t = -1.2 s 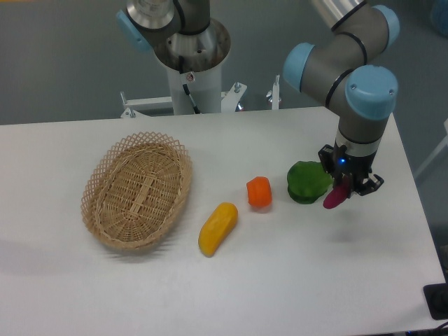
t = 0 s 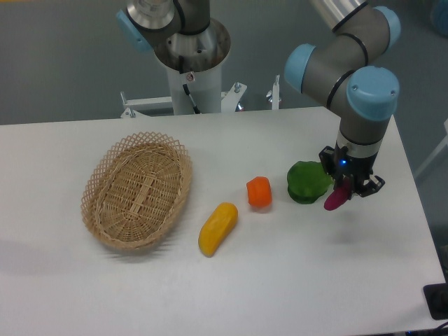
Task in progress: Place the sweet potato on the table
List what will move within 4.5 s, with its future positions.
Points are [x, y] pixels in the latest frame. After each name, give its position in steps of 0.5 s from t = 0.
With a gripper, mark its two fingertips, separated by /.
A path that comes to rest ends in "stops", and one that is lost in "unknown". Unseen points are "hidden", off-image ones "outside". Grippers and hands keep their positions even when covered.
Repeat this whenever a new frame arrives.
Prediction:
purple sweet potato: [341, 192] [323, 216] [305, 239] [282, 257] [257, 270] [245, 276] stops
gripper: [344, 192]/[342, 191] [349, 206]/[347, 205] [320, 241]/[319, 240] [272, 262]/[271, 261] [253, 272]/[244, 265] [268, 282]/[236, 260] [285, 276]/[250, 255] [328, 249]/[291, 228] [356, 222]/[319, 200] [380, 205]/[345, 182]

